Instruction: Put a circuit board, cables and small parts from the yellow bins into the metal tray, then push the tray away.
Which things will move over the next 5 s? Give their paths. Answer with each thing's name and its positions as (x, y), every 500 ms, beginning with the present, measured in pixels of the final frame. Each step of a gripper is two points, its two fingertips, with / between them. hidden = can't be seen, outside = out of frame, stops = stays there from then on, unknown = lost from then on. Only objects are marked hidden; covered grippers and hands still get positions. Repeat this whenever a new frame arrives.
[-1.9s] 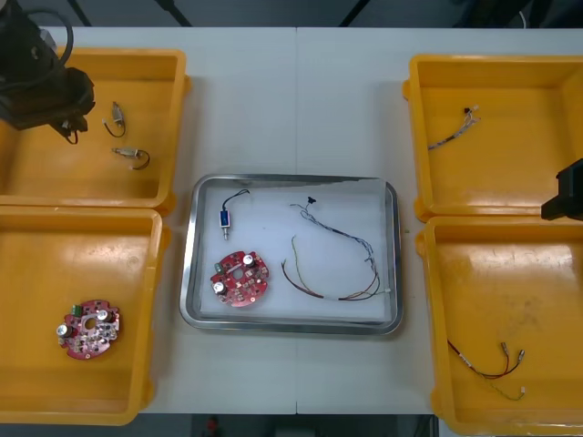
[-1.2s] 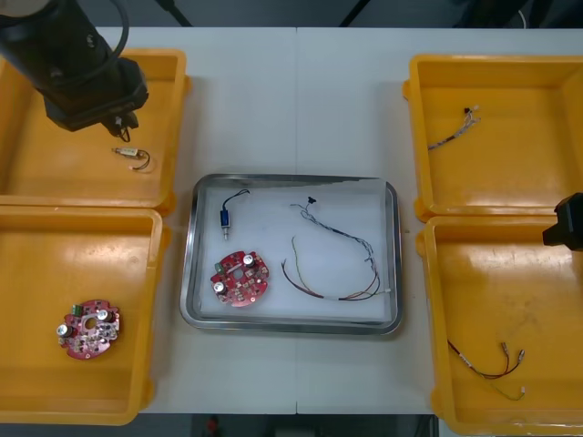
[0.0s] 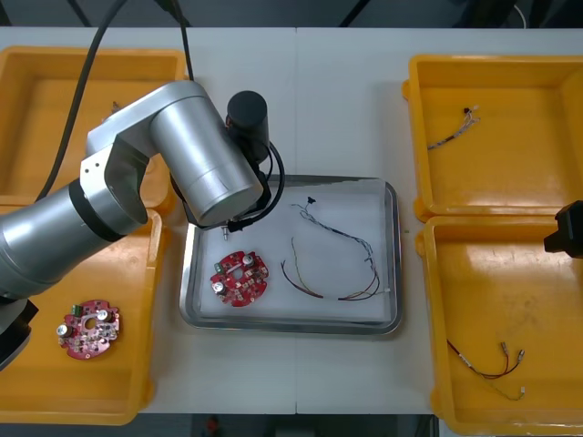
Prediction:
robot's left gripper: (242, 210)/(232, 213) (246, 226)/(237, 229) (254, 220)/(245, 223) (254, 226)/(245, 228) (259, 222)/(241, 227) (250, 210)/(222, 218) (155, 183)/(118, 195) (46, 214)/(5, 216) (28, 242)/outside (40, 246)/(4, 251) (41, 251)/(6, 249)
robot's right gripper: (546, 247)/(581, 250) (546, 247)/(581, 250) (546, 247)/(581, 250) (546, 247)/(581, 250) (546, 247)/(581, 250) (546, 247)/(581, 251) (540, 255)/(575, 259) (495, 259)/(525, 256) (435, 268)/(462, 252) (366, 289)/(378, 258) (321, 311)/(321, 277)

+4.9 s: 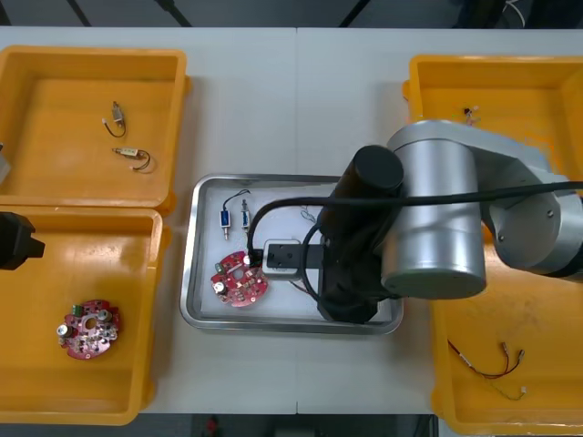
small blue solenoid with wires: (245, 221) (245, 221) (245, 221) (246, 223) (246, 220) (247, 206) (252, 169) (253, 134) (253, 108) (254, 84) (255, 61)
metal tray: (291, 254) (291, 254) (291, 254) (291, 255) (292, 253) (292, 238) (293, 198) (294, 161) (292, 132) (292, 107) (291, 82)
robot's right gripper: (327, 305)/(328, 271) (302, 335)/(300, 301) (288, 349)/(288, 316) (294, 355)/(294, 322) (296, 339)/(297, 328) (294, 317)/(295, 307) (297, 270)/(297, 261) (299, 225)/(300, 217) (288, 191)/(289, 184) (286, 159)/(287, 152) (288, 141)/(289, 134)

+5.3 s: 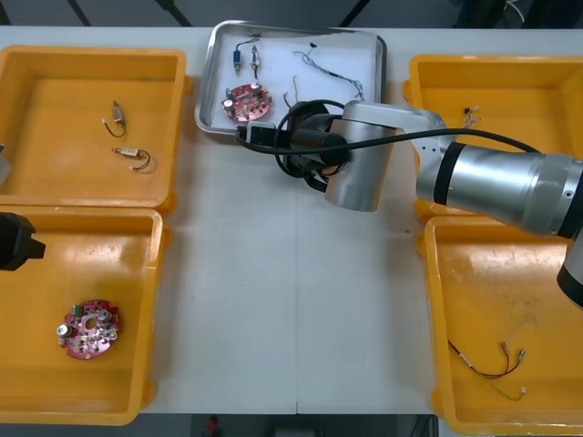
robot's right gripper: (288, 141)/(289, 133) (287, 144)/(292, 117) (308, 138)/(315, 109) (374, 161)/(390, 134) (431, 175)/(460, 160) (472, 163)/(506, 159) (526, 165)/(562, 169) (561, 208)/outside (551, 231)/outside (538, 258)/(572, 259) (534, 265)/(567, 266)

